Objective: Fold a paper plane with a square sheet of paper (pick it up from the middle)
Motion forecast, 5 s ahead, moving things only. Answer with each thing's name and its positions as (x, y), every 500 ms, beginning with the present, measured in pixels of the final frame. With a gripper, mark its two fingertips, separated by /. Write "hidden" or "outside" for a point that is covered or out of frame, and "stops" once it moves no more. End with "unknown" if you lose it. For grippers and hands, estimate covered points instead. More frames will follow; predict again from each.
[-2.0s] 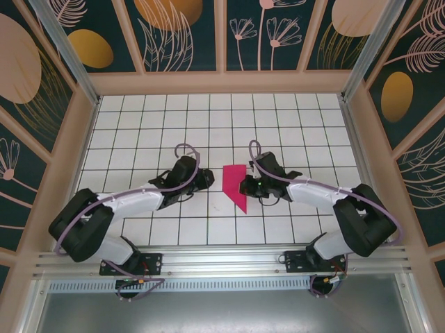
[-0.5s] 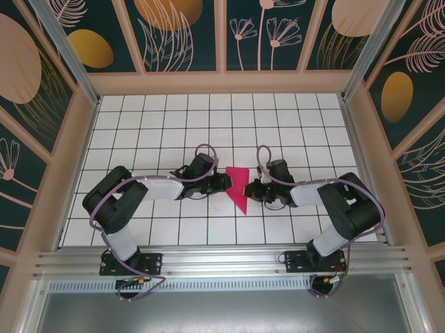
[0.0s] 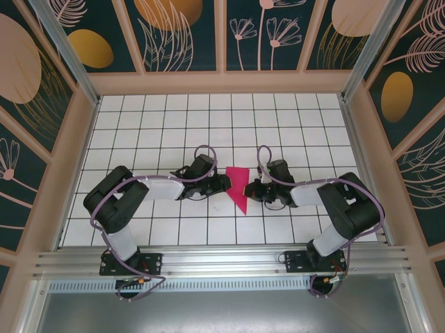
red folded paper: (238, 187) (238, 187) (238, 187) (238, 182) (237, 179) (237, 178) (236, 178) (235, 178) (234, 179) (233, 183) (235, 184)
robot's left gripper: (221, 188)/(229, 185) (225, 187)/(232, 184) (230, 187)/(235, 185) (233, 182)/(233, 182) (232, 180)/(232, 180) (232, 179)/(232, 179) (232, 179)/(232, 179) (229, 180)/(231, 178) (215, 168)/(225, 162) (215, 170)/(221, 166) (219, 174)/(224, 172)
robot's right gripper: (244, 193)/(244, 193) (244, 193)/(244, 193) (244, 192)/(244, 193) (245, 189)/(247, 190) (239, 202)/(248, 198) (235, 198)/(241, 194) (236, 196)/(239, 194) (237, 195)/(238, 194) (237, 194)/(237, 193) (238, 197)/(238, 197) (239, 200)/(239, 200)

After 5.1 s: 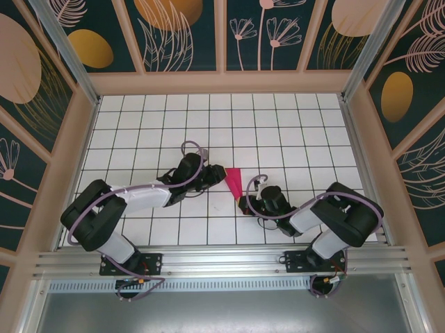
red folded paper: (235, 184) (236, 183) (238, 183) (239, 183) (241, 182) stops
robot's left gripper: (220, 175)/(225, 173) (231, 181)/(236, 178) (235, 180)/(240, 177) (235, 177)/(240, 175) (236, 176)/(241, 174) (241, 175)/(246, 173) (242, 174)/(248, 171) (241, 177)/(246, 175) (242, 181)/(247, 179) stops

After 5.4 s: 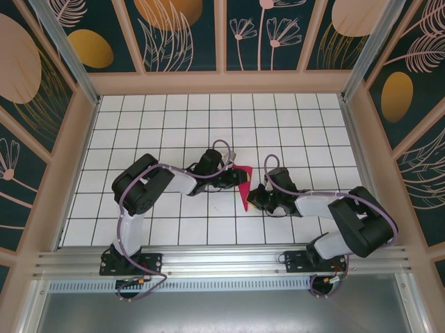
robot's right gripper: (247, 199)/(248, 200) (247, 201)/(250, 203) (246, 205)/(247, 205) (246, 206)/(247, 206) (247, 206)/(249, 207) (248, 208)/(249, 208) (248, 205)/(251, 207) (244, 201)/(244, 201) (247, 205)/(248, 205) (248, 207)/(249, 207) (249, 210)/(249, 210)

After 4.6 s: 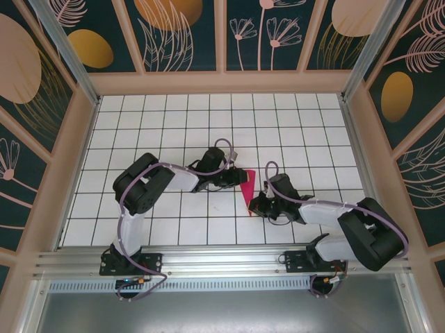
robot's left gripper: (245, 181)/(248, 179) (244, 180)/(248, 179) (244, 173)/(246, 173) (231, 159)/(234, 158) (232, 156)/(235, 156) (242, 188)/(244, 187) (243, 193)/(245, 192) stops

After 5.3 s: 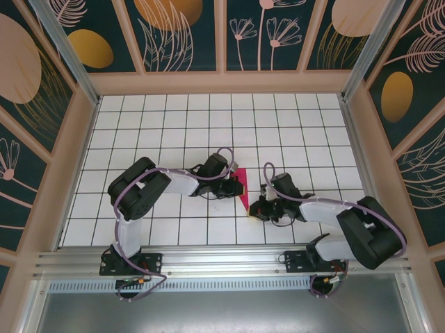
robot's left gripper: (243, 193)/(243, 193) (243, 192)/(243, 192) (243, 192)/(244, 192) (244, 192)/(244, 192) (243, 189)/(244, 189) (228, 160)/(230, 160) (216, 154)/(223, 152) (222, 176)/(230, 174) (221, 176)/(229, 174) (216, 177)/(225, 174) (206, 172)/(216, 168)
robot's right gripper: (248, 214)/(249, 214) (243, 200)/(244, 200) (244, 203)/(245, 203) (243, 202)/(244, 202) (243, 203)/(244, 203) (245, 205)/(246, 205) (252, 183)/(256, 185) (253, 191)/(258, 194) (241, 192)/(246, 194) (235, 196)/(240, 198) (233, 184)/(234, 184)

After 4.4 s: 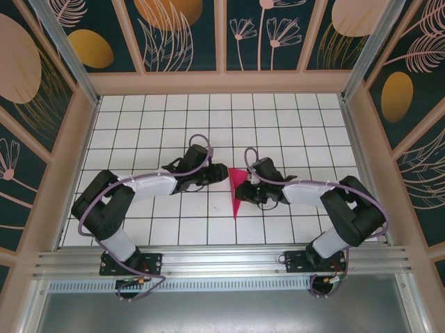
red folded paper: (237, 186) (235, 181) (233, 176) (231, 171) stops
robot's left gripper: (217, 176)/(226, 173) (210, 174)/(219, 171) (193, 168)/(203, 163) (189, 169)/(199, 164) (189, 170)/(200, 165) (189, 170)/(200, 164) (188, 168)/(199, 163) (162, 161)/(184, 153) (114, 166)/(139, 155) (117, 160)/(142, 154) (112, 157)/(136, 151)
robot's right gripper: (236, 196)/(241, 197) (233, 189)/(234, 189) (234, 175)/(236, 175) (232, 179)/(236, 179) (231, 180)/(237, 180) (230, 179)/(236, 179) (225, 173)/(236, 172) (258, 139)/(275, 142) (309, 166)/(327, 171) (302, 153)/(319, 155) (300, 150)/(324, 153)

